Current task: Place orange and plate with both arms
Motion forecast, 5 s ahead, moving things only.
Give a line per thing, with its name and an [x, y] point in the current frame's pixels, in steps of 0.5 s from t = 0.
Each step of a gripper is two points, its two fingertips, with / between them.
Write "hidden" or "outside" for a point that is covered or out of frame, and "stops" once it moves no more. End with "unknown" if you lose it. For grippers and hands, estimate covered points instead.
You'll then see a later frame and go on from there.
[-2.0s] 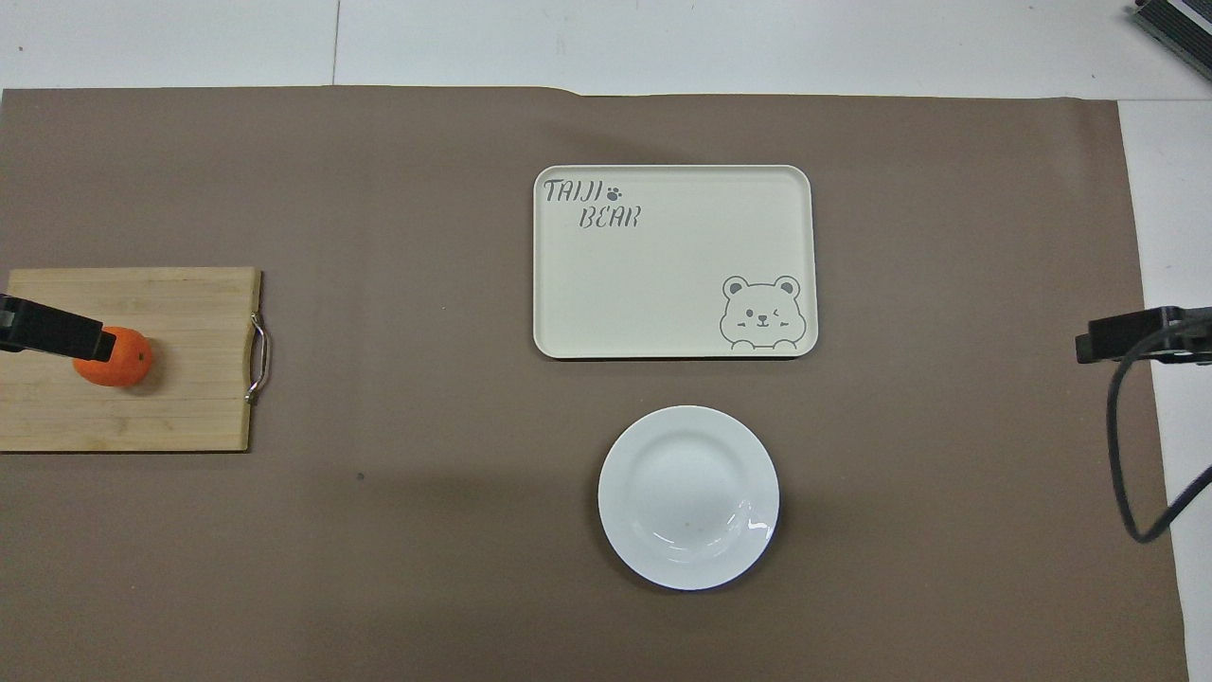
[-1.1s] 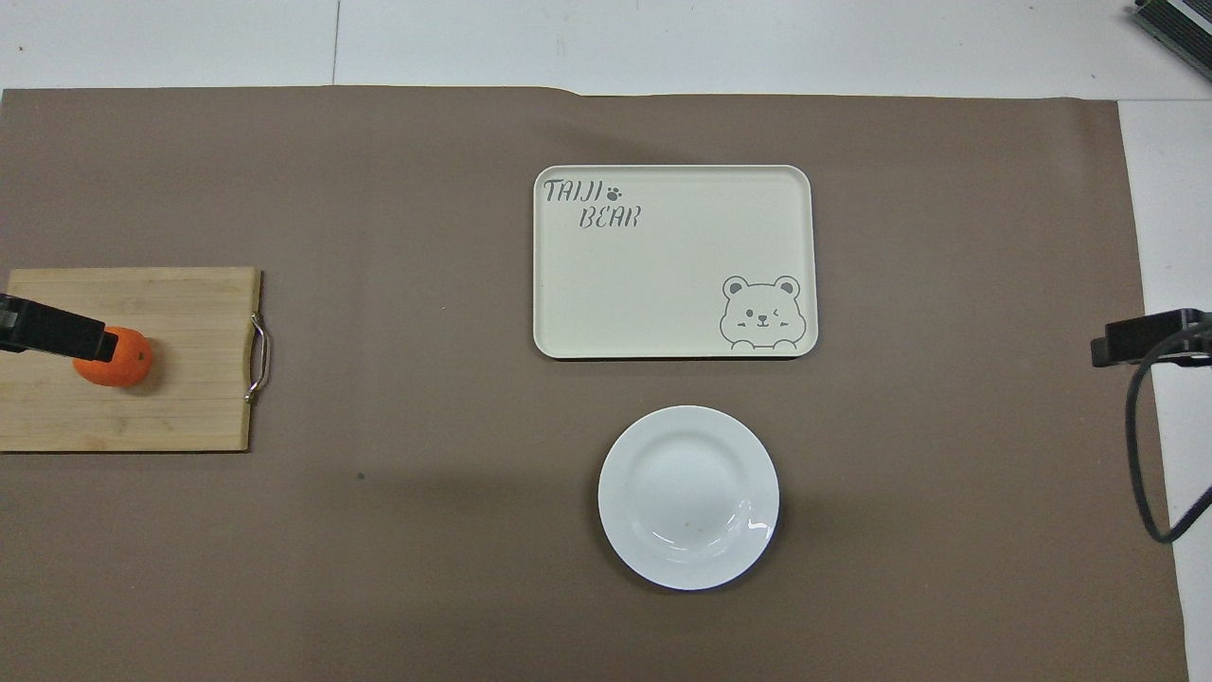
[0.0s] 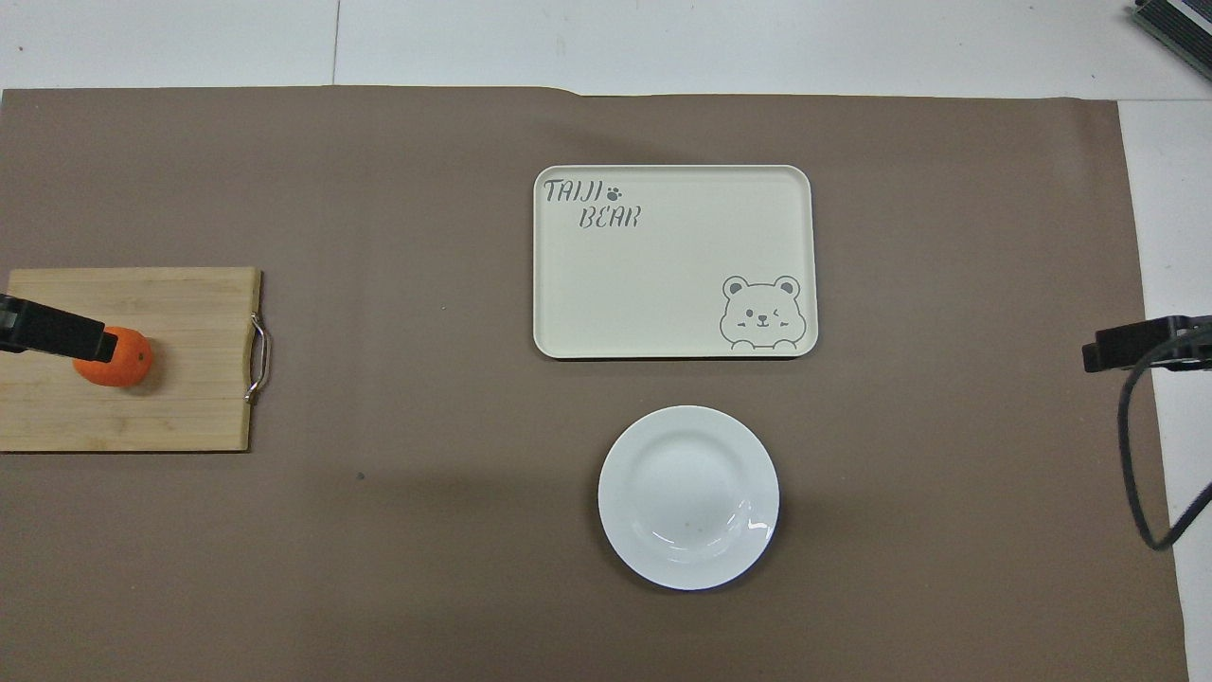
robot's left gripper: [98, 346]/outside [97, 346]/outside [97, 346]/outside [97, 346]/outside [97, 346]/outside [97, 346]/outside [97, 346]/outside [97, 346]/outside [96, 344]/outside [75, 316]/outside [66, 323]/outside

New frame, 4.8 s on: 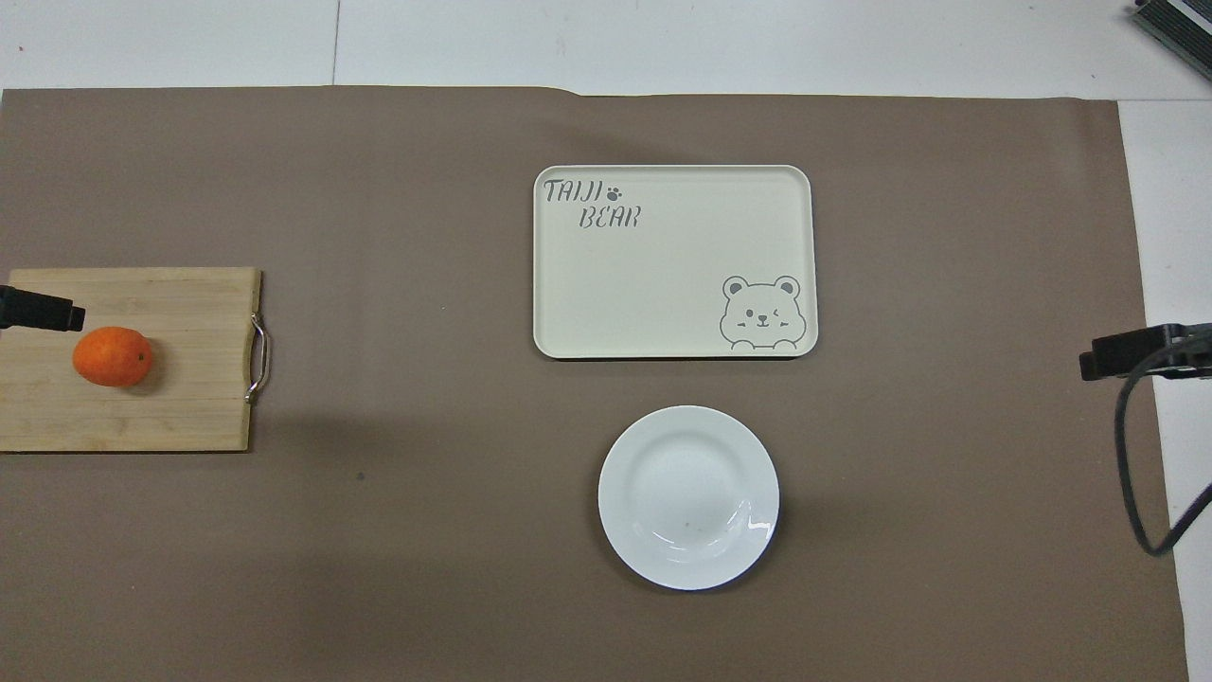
orange: [112, 356] [112, 356] [112, 356] [114, 356] [114, 356] [141, 336] [207, 324] [375, 344] hidden [678, 491] [685, 498]
robot's left gripper: [66, 317]/outside [93, 322]/[10, 314] [124, 338]/[51, 331] [148, 362]/[79, 355] [137, 365]/[81, 360] [147, 347]/[90, 339] [225, 336]/[169, 319] [398, 356]/[345, 334] [578, 429]/[523, 405] [694, 501]/[640, 476] [712, 516]/[657, 494]

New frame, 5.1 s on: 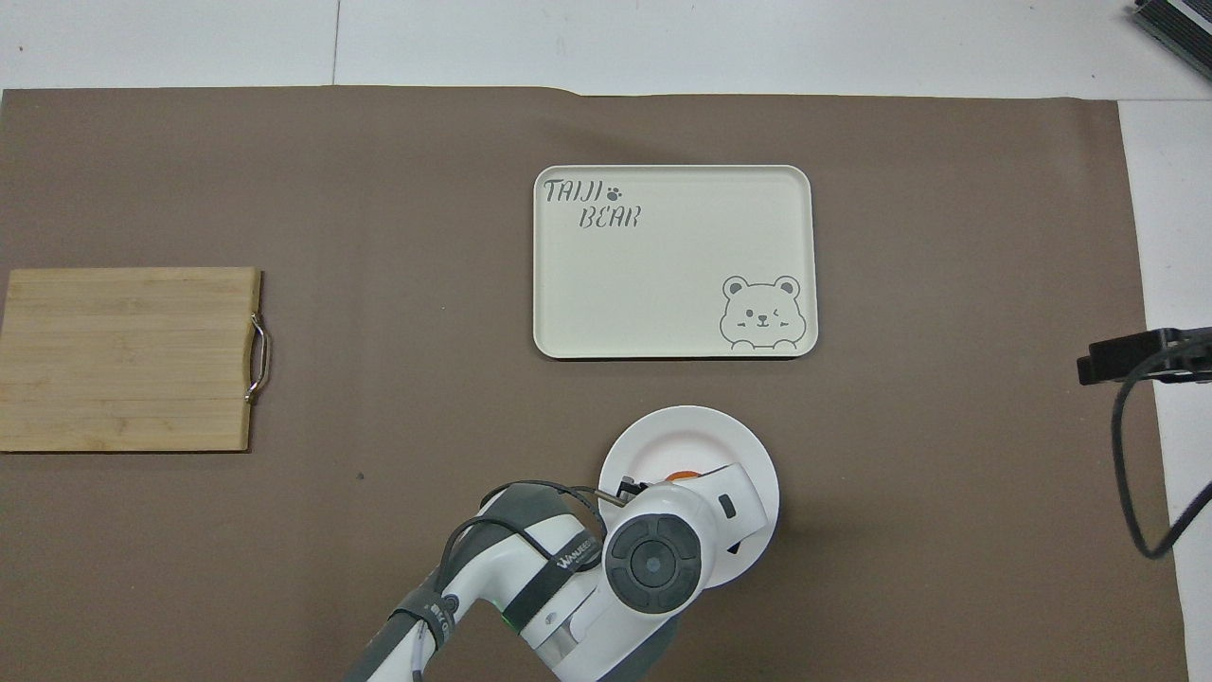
orange: [687, 500] [706, 521] stops
robot's left gripper: [717, 515]/[651, 489] [645, 488]/[572, 471] [504, 406]/[429, 398] [355, 367]/[274, 350] [217, 306]/[117, 294] [99, 285]/outside [70, 299]/outside [78, 324]/outside [76, 325]/outside [68, 325]/outside [68, 311]/outside
robot's right gripper: [1197, 370]/[1089, 371] [1191, 372]/[1084, 374] [1152, 395]/[1053, 396] [1068, 426]/[986, 428] [984, 437]/[921, 446] [908, 447]/[864, 462] [858, 470]/[825, 486] [832, 479]/[805, 492] [813, 486]/[787, 496] [789, 491]/[762, 498] [779, 494]/[751, 501]

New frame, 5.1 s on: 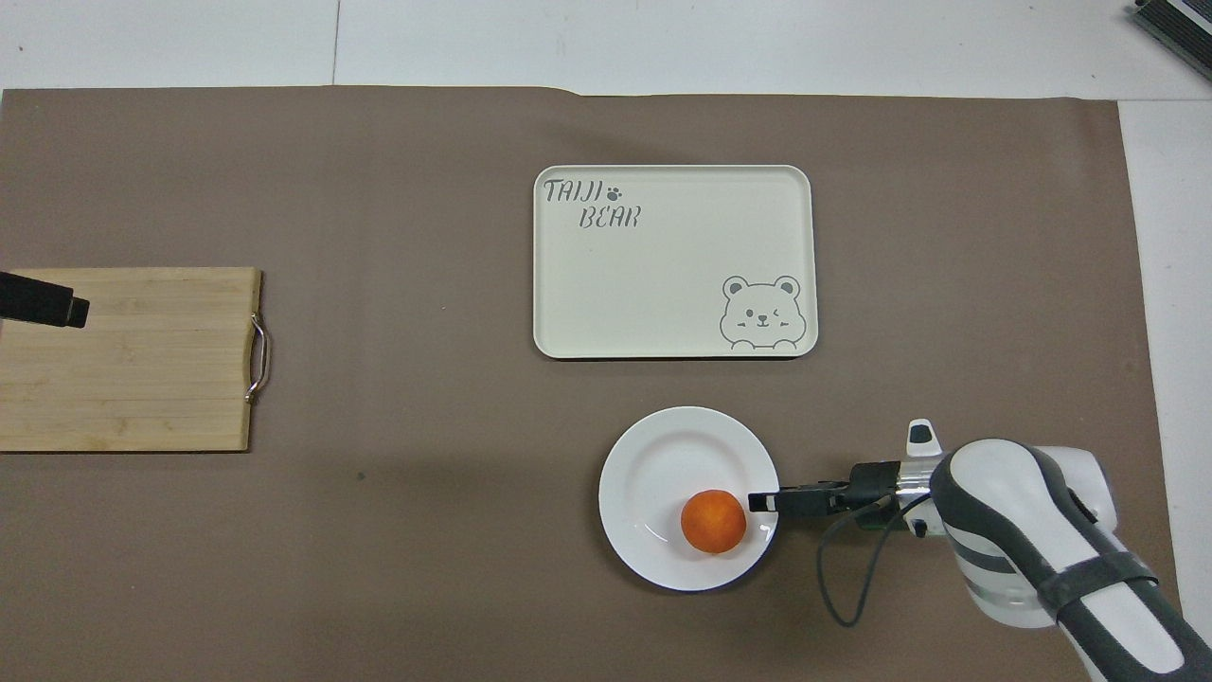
orange: [714, 521] [714, 521] [707, 524] [684, 539] [686, 532] [686, 507] [715, 475] [737, 416] [731, 328] [676, 238] [635, 202]
white round plate: [687, 496] [687, 496] [684, 498] [682, 497] [686, 489] [686, 463] [716, 430] [738, 371] [738, 290] [695, 231] [654, 237]
robot's left gripper: [69, 311]/outside [70, 315]/outside [74, 317]/outside [79, 331]/outside stops
robot's right gripper: [779, 494]/[751, 501] [767, 496]/[750, 499] [760, 496]/[754, 498] [757, 496]/[755, 496] [763, 489]/[762, 489] [766, 464]/[765, 464] [804, 434]/[803, 434] [825, 383]/[825, 383] [831, 293]/[830, 292] [768, 240]/[767, 239] [729, 251]/[728, 249]

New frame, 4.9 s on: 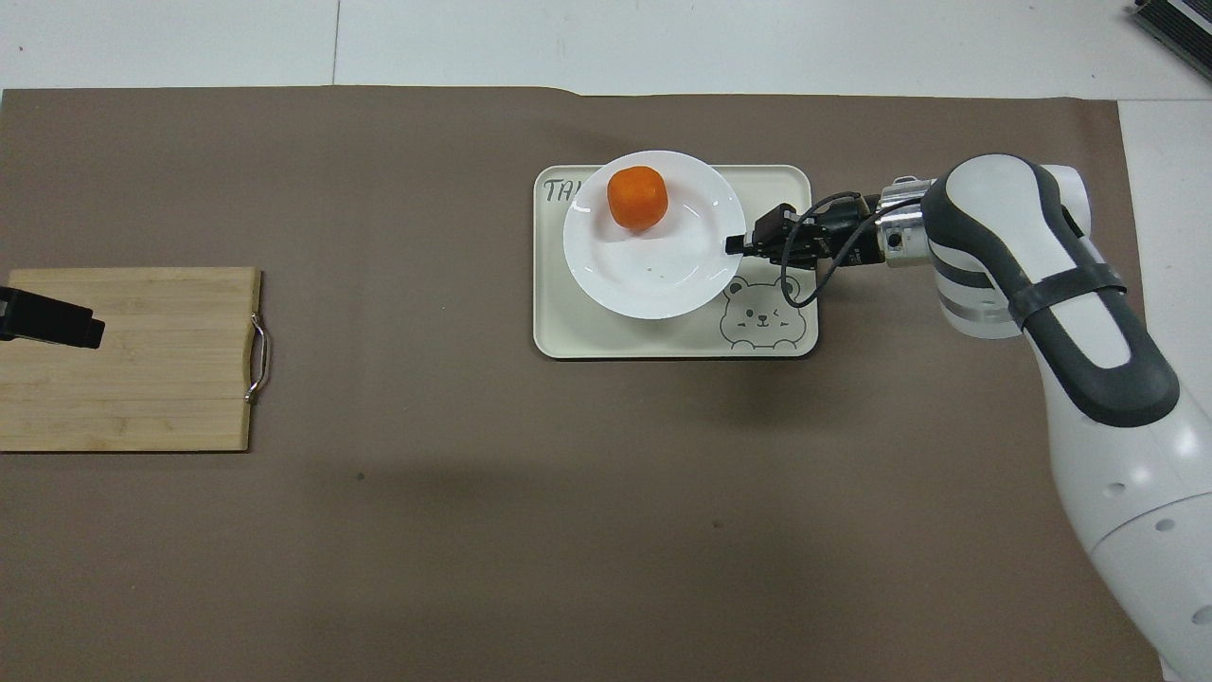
orange: [636, 197] [632, 219] [628, 231] [641, 231] stops
white round plate: [653, 235] [656, 247] [657, 255] stops
robot's right gripper: [730, 249]/[729, 247] [731, 259]/[729, 257] [730, 265]/[728, 264] [737, 269]/[733, 267] [777, 265]/[745, 252] [859, 248]/[804, 244] [952, 236]/[878, 236] [982, 259]/[898, 252] [1056, 297]/[959, 285] [1174, 335]/[1068, 315] outside/[1133, 334]

